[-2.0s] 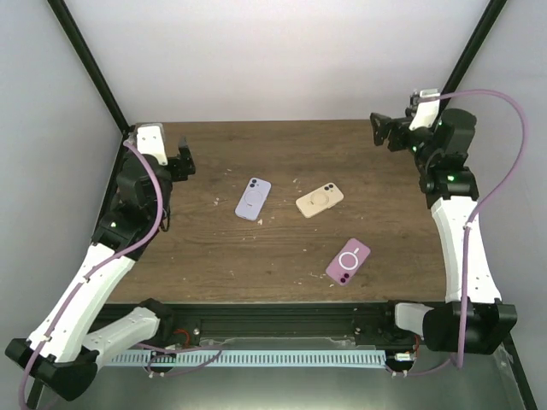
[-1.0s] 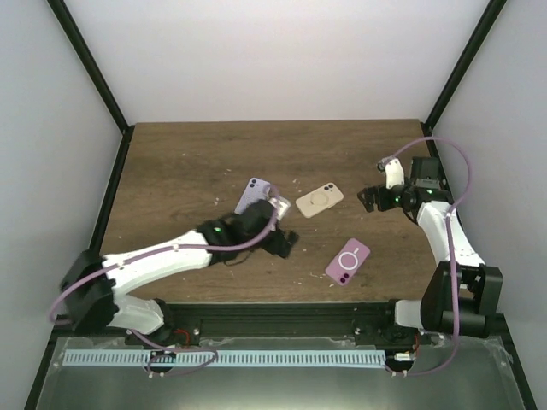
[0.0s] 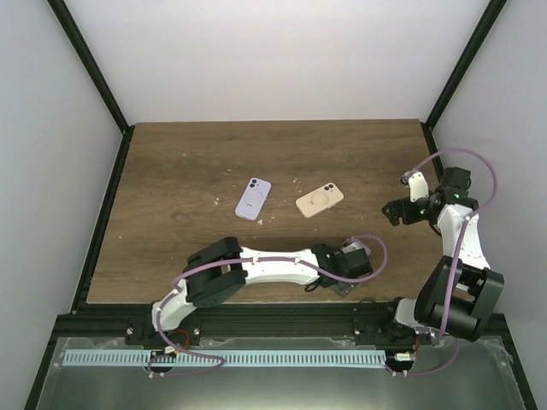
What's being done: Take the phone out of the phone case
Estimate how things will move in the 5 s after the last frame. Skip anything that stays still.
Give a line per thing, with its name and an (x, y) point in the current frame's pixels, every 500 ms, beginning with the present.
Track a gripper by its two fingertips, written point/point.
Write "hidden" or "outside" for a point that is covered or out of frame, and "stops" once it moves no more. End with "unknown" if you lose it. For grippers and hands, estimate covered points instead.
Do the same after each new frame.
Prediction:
pink phone: (345, 259) (331, 242) (331, 242) (331, 242) (331, 244) (331, 246) (322, 254) (307, 268) (295, 282) (293, 286) (287, 278)
clear phone case with white ring: (345, 259) (331, 242) (331, 242) (331, 242) (331, 244) (331, 246) (322, 254) (307, 268) (295, 282) (293, 286) (287, 278)
robot's left gripper: (322, 255)/(345, 277) (265, 235)/(293, 248) (260, 261)/(285, 272) (258, 262)/(283, 271) (257, 263)/(282, 272) (258, 262)/(283, 270) (259, 263)/(281, 272) (276, 271)/(283, 299) (278, 277)/(276, 293) (282, 285)/(281, 287) (261, 281)/(261, 284)
robot's right gripper: (383, 210)/(410, 202) (362, 230)/(377, 205) (342, 253)/(345, 225) (338, 252)/(343, 225) (334, 253)/(338, 228) (337, 264)/(340, 238) (332, 262)/(339, 242) (319, 286)/(315, 262) (312, 296)/(306, 273) (312, 303)/(305, 277) (308, 287)/(301, 257)

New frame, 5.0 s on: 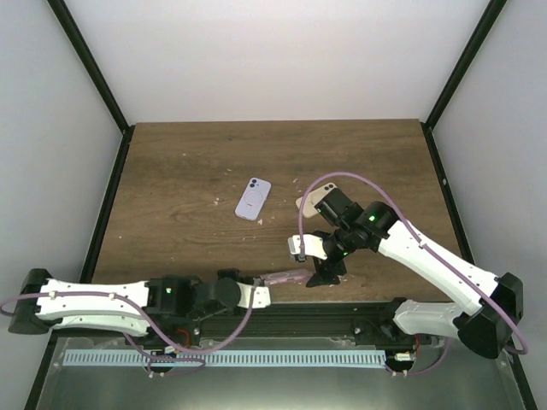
pink phone: (286, 278) (283, 273) (281, 269) (285, 241) (284, 218) (282, 211) (282, 213) (279, 220) (277, 235) (276, 237) (277, 239)
clear phone case with white ring: (286, 278) (283, 273) (281, 269) (285, 240) (284, 218) (282, 211) (282, 213) (279, 220) (277, 235) (276, 237) (277, 239)
robot's left gripper: (260, 280)/(261, 283) (256, 279)/(257, 282) (255, 274)/(256, 277) (238, 220)/(259, 239) (255, 198)/(271, 211) (274, 202)/(277, 208) (277, 206)/(278, 208) (277, 216)/(277, 218) (275, 225)/(275, 227) stops
robot's right gripper: (308, 286)/(301, 257) (302, 278)/(298, 259) (297, 267)/(296, 263) (308, 247)/(308, 243) (306, 225)/(306, 222) (307, 226)/(306, 223) (307, 230)/(306, 225) (312, 249)/(309, 231) (300, 272)/(295, 257) (293, 266)/(291, 258) (294, 267)/(292, 261)

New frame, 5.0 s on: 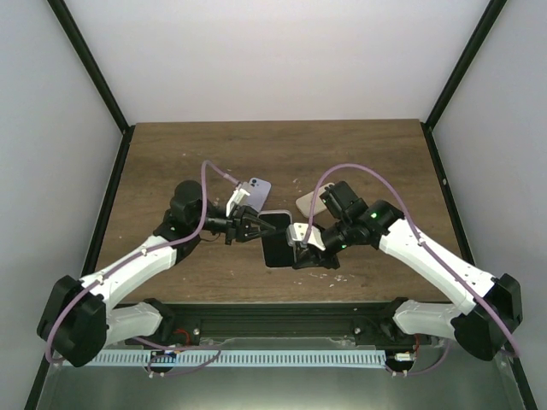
pink phone: (277, 239) (278, 240) (279, 238) (279, 231) (279, 226) (284, 225) (287, 220) (290, 216) (294, 222) (296, 229) (296, 231)
clear phone case with white ring: (277, 239) (278, 240) (279, 238) (279, 231) (279, 226) (284, 225) (287, 220) (290, 216) (294, 222) (298, 229) (297, 231)
robot's left gripper: (275, 228)/(275, 230) (276, 229)/(275, 231) (277, 229)/(276, 230) (276, 220)/(276, 221) (276, 217)/(276, 218) (282, 217)/(282, 218) (282, 204)/(285, 208) (262, 204)/(277, 209) (276, 234)/(291, 244) (286, 241)/(299, 249) (292, 242)/(304, 251)
robot's right gripper: (294, 267)/(292, 261) (295, 267)/(293, 262) (296, 266)/(294, 258) (297, 252)/(297, 243) (293, 246)/(296, 234) (292, 237)/(294, 223) (290, 229)/(290, 228) (295, 226)/(295, 226) (301, 236)/(302, 237) (300, 243)/(301, 243) (299, 242)/(300, 243)

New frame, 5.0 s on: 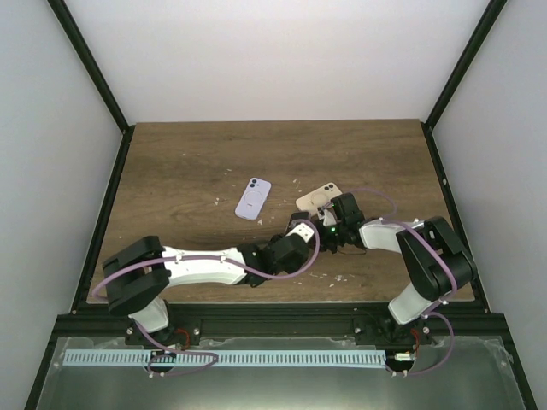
pink phone: (296, 231) (295, 231) (293, 231) (290, 231) (277, 224) (251, 222) (220, 224) (216, 226) (220, 231) stops
clear phone case with white ring: (297, 231) (297, 231) (297, 231) (295, 230) (295, 215) (313, 190) (335, 178) (336, 186) (337, 185) (348, 180) (371, 174)
robot's left gripper: (292, 242)/(304, 251) (289, 243)/(299, 251) (289, 242)/(298, 250) (290, 243)/(291, 245) (274, 235)/(276, 236) (248, 241)/(249, 242) (217, 240)/(219, 240) (222, 241)/(224, 241) (224, 245)/(232, 247) (231, 244)/(250, 248) (243, 248)/(271, 259)
robot's right gripper: (299, 242)/(300, 243) (298, 242)/(299, 243) (297, 242)/(298, 243) (295, 239)/(296, 239) (298, 228)/(299, 229) (321, 189)/(322, 189) (342, 194)/(344, 194) (341, 198)/(342, 197) (341, 198)/(342, 197) (351, 188)/(352, 188) (376, 181)/(377, 181)

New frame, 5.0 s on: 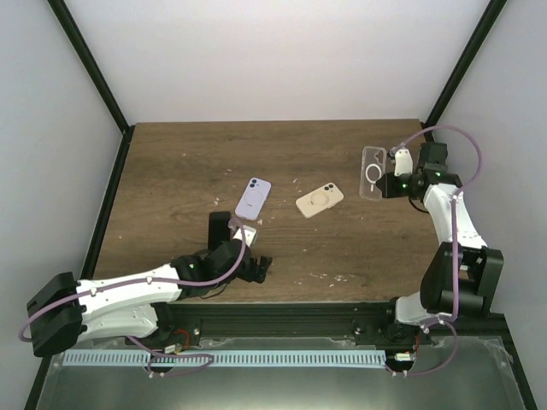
clear phone case with white ring: (373, 173) (368, 184) (369, 199) (368, 208) stops
phone in cream case: (320, 200) (320, 200) (320, 200) (320, 200) (320, 200) (320, 200) (319, 204) (308, 216) (287, 251) (280, 263) (280, 263)
robot's left gripper: (243, 249)/(272, 260) (254, 256)/(280, 270) (250, 261)/(275, 275) (258, 246)/(285, 260) (291, 199)/(317, 212) (304, 193)/(327, 205) (304, 202)/(325, 219) (291, 216)/(310, 229) (255, 258)/(281, 275) (273, 237)/(298, 254) (272, 244)/(295, 261)
robot's right gripper: (377, 183)/(378, 183) (375, 192)/(376, 192) (376, 209)/(377, 209) (380, 203)/(394, 204) (364, 194)/(380, 188) (358, 197)/(376, 190) (358, 198)/(375, 192) stops

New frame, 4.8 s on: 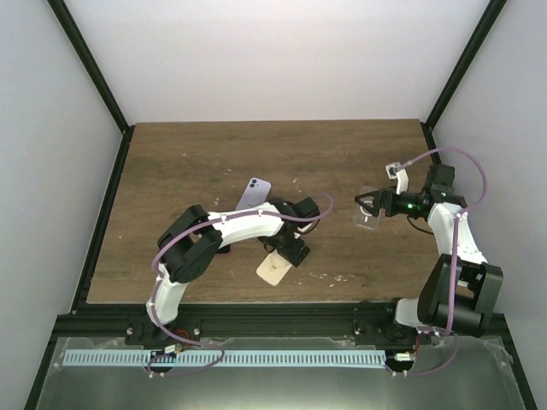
phone in cream case: (280, 263) (280, 264) (279, 241) (282, 225) (285, 218) (285, 215) (287, 203) (291, 196) (294, 193) (282, 200) (268, 210)
robot's left gripper: (272, 243)/(296, 260) (277, 246)/(297, 261) (273, 228)/(294, 241) (272, 207)/(290, 219) (280, 200)/(292, 214) (278, 198)/(291, 214) (266, 195)/(286, 199) (284, 192)/(293, 191) (291, 190)/(293, 189) (295, 188)/(297, 188) (265, 202)/(267, 203)
robot's right gripper: (356, 199)/(372, 194) (356, 199)/(371, 194) (364, 176)/(384, 162) (317, 223)/(316, 201) (293, 249)/(285, 227) (289, 247)/(282, 231) (284, 229)/(292, 211) (291, 221)/(304, 203) (295, 216)/(310, 198) (294, 220)/(312, 198) (296, 230)/(301, 209)

